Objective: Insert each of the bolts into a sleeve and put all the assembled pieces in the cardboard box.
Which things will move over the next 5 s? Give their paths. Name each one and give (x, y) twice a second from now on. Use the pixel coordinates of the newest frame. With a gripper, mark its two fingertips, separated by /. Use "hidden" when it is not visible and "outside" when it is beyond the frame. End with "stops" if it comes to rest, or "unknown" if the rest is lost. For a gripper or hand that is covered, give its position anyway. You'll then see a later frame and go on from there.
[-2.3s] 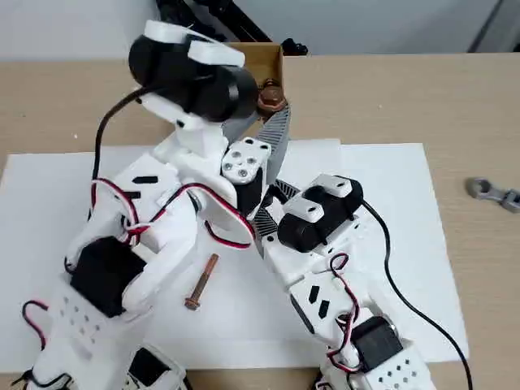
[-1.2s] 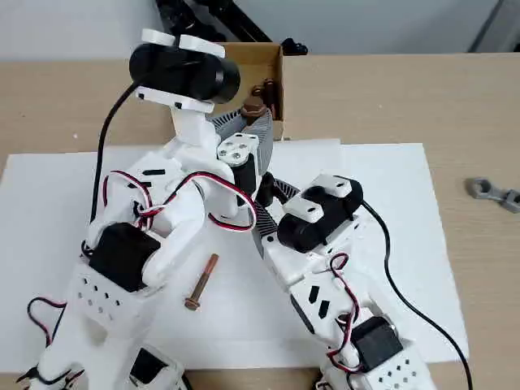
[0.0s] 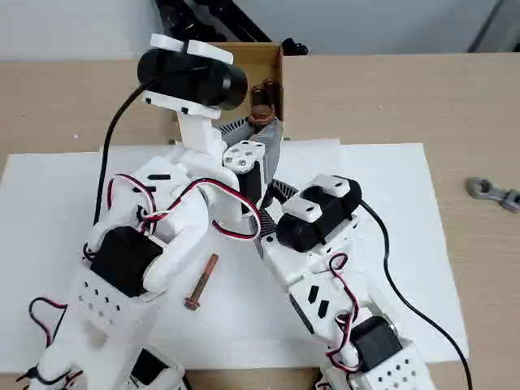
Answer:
copper flange bolt: (261, 137) (259, 136) (261, 138) (260, 143) (261, 143) (265, 138) (270, 133) (269, 118) (252, 65) (253, 77) (254, 89)
black sleeve: (265, 193) (264, 193) (265, 193) (263, 193) (264, 189) (267, 170) (270, 150) (269, 123) (252, 69) (253, 80) (254, 91)
left gripper: (251, 120)/(275, 119) (249, 119)/(274, 119) (252, 121)/(276, 121) (250, 126)/(275, 126) (245, 127)/(269, 126) (218, 126)/(244, 125) (191, 125)/(218, 123) (168, 129)/(195, 127) (162, 153)/(184, 153) (165, 153)/(185, 154) (168, 154)/(187, 156)
right gripper: (254, 202)/(272, 182) (253, 202)/(271, 182) (254, 202)/(272, 182) (253, 203)/(271, 183) (253, 199)/(271, 179) (256, 176)/(275, 162) (258, 154)/(279, 144) (257, 126)/(278, 120) (243, 76)/(261, 71) (245, 86)/(262, 81) (247, 95)/(263, 91)

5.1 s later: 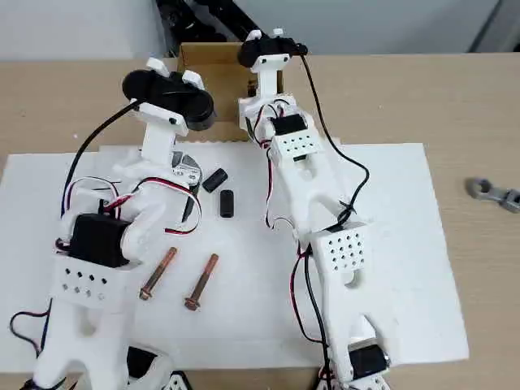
copper flange bolt: (254, 91) hidden (197, 113) stops
black sleeve: (254, 93) hidden hidden hidden (203, 118) stops
copper flange bolt: (157, 274) (157, 274) (157, 274) (157, 274) (157, 274) (157, 274) (157, 275) (154, 268) (149, 251) (147, 210) (154, 217)
left gripper: (169, 154)/(187, 156) (171, 159)/(188, 161) (171, 188)/(194, 193) (165, 221)/(190, 229) (154, 248)/(177, 258) (149, 262)/(171, 272) (149, 275)/(163, 282) (147, 270)/(158, 275) (141, 252)/(152, 258) (134, 208)/(136, 223) (142, 214)/(145, 228)
right gripper: (247, 97)/(263, 93) (254, 91)/(275, 88) (280, 85)/(303, 83) (312, 135)/(332, 133) (346, 221)/(362, 219) (355, 228)/(365, 226) stops

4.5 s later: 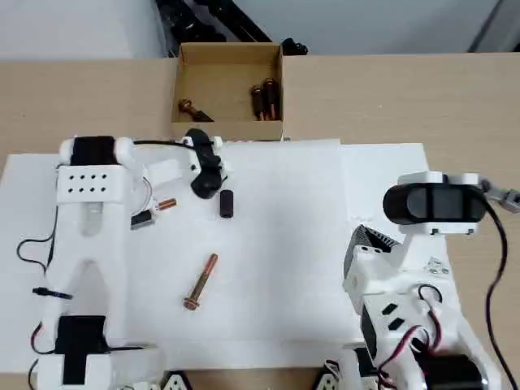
copper flange bolt: (147, 210) (154, 217) (162, 224) (167, 236) (168, 241) (168, 241) (169, 244) stops
left gripper: (134, 208)/(136, 223) (142, 214)/(145, 228) (150, 221)/(153, 234) (149, 212)/(164, 231) (148, 223)/(166, 226) (152, 237)/(169, 230) (158, 243)/(171, 234) (156, 241)/(172, 226) (146, 238)/(168, 227) (136, 236)/(154, 250) (139, 236)/(152, 254)

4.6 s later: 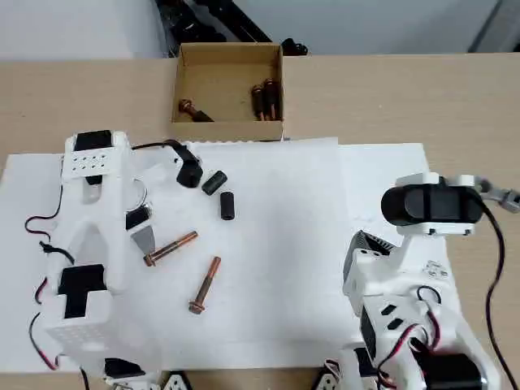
copper flange bolt: (171, 248) (171, 245) (172, 242) (172, 240) (176, 201) (181, 190) (185, 198) stops
left gripper: (134, 236)/(151, 255) (140, 236)/(152, 254) (145, 236)/(153, 252) (151, 236)/(154, 250) (155, 196)/(156, 210) (160, 184)/(161, 198) (165, 192)/(165, 205) (164, 195)/(174, 210) (161, 196)/(183, 211) (163, 204)/(184, 203) (165, 211)/(185, 196)
right gripper: (355, 233)/(364, 231) (354, 233)/(363, 231) (352, 234)/(361, 231) (351, 234)/(360, 231) (351, 233)/(360, 230) (354, 233)/(364, 230) (360, 233)/(370, 230) (362, 233)/(372, 230) (356, 231)/(366, 228) (324, 221)/(334, 216) (292, 210)/(302, 204)

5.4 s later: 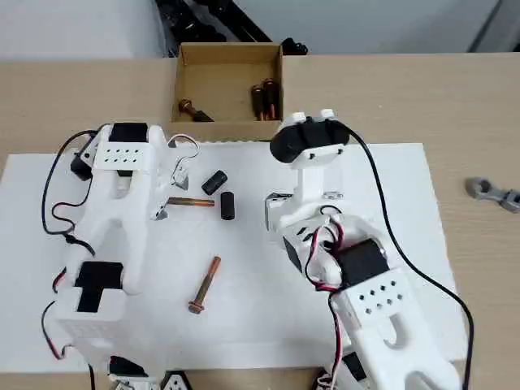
copper flange bolt: (187, 202) (187, 202) (186, 203) (174, 197) (149, 176) (104, 156) (60, 174) (57, 185) (63, 186) (70, 184) (77, 182)
left gripper: (167, 217)/(186, 189) (169, 216)/(186, 188) (171, 216)/(185, 195) (162, 199)/(172, 188) (140, 170)/(151, 165) (97, 145)/(110, 144) (52, 165)/(65, 162) (49, 176)/(62, 174) (55, 177)/(68, 174) (63, 175)/(76, 173) (70, 173)/(83, 172)
right gripper: (266, 202)/(276, 194) (264, 202)/(274, 195) (264, 202)/(274, 195) (259, 197)/(270, 189) (246, 183)/(260, 174) (221, 176)/(240, 166) (206, 189)/(227, 178) (202, 196)/(224, 183) (201, 198)/(223, 185) stops

